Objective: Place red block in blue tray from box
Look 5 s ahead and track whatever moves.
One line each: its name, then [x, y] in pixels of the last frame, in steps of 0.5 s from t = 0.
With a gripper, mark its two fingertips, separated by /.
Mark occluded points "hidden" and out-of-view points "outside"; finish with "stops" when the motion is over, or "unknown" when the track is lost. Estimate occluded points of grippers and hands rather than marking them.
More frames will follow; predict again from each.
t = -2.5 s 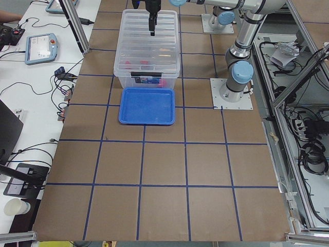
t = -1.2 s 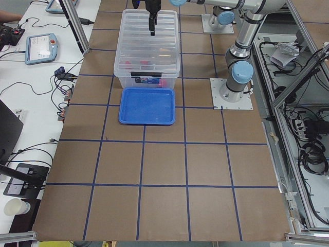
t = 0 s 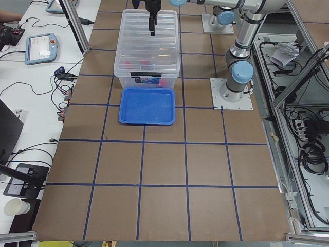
clear plastic box lid: [148, 40] [148, 40] [148, 40] [148, 40] [148, 40] [148, 40] [148, 40] [148, 38] [149, 33] [149, 27] [149, 22]
robot's right gripper: outside outside outside outside outside outside [149, 9]/[149, 2] [147, 13]/[146, 5] [147, 8]/outside [147, 4]/outside outside

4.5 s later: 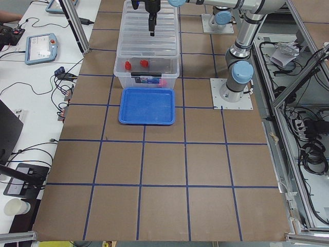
clear plastic box lid: [149, 27] [149, 22] [149, 20] stops
robot's left gripper: [152, 37]/[154, 27] [152, 37]/[154, 27] [149, 38]/[151, 28] [144, 41]/[145, 31] [144, 55]/[144, 45] [145, 63]/[143, 53] [146, 66]/[144, 56] [146, 67]/[145, 57] [147, 68]/[145, 58] [147, 70]/[146, 60] [148, 74]/[146, 64]
robot's right gripper: [147, 4]/outside outside outside outside outside outside outside outside outside stops

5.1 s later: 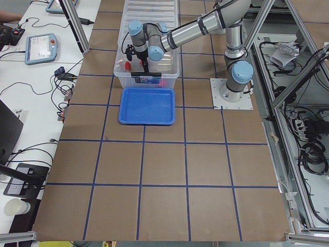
red block: hidden hidden hidden hidden hidden [135, 66] [136, 88] [138, 107] [139, 108] [140, 110] [141, 111]
robot's left gripper: [148, 74]/[146, 65] [150, 79]/[149, 69] [152, 80]/[151, 73] [150, 77]/[149, 74] [141, 67]/[141, 63] [139, 63]/[139, 59] [142, 100]/[143, 95] [145, 112]/[145, 107] [142, 111]/[144, 100] [142, 87]/[144, 76] [148, 53]/[150, 43]

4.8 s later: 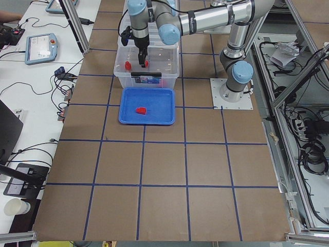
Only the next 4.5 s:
clear plastic box lid: [150, 19] [150, 20] [149, 22] [149, 27] [148, 33] [148, 37] stops
robot's left gripper: [144, 67]/[146, 56] [153, 44]/[154, 34] stops
robot's right gripper: outside outside outside [154, 2]/outside [153, 7]/[153, 0] [152, 7]/outside outside outside stops

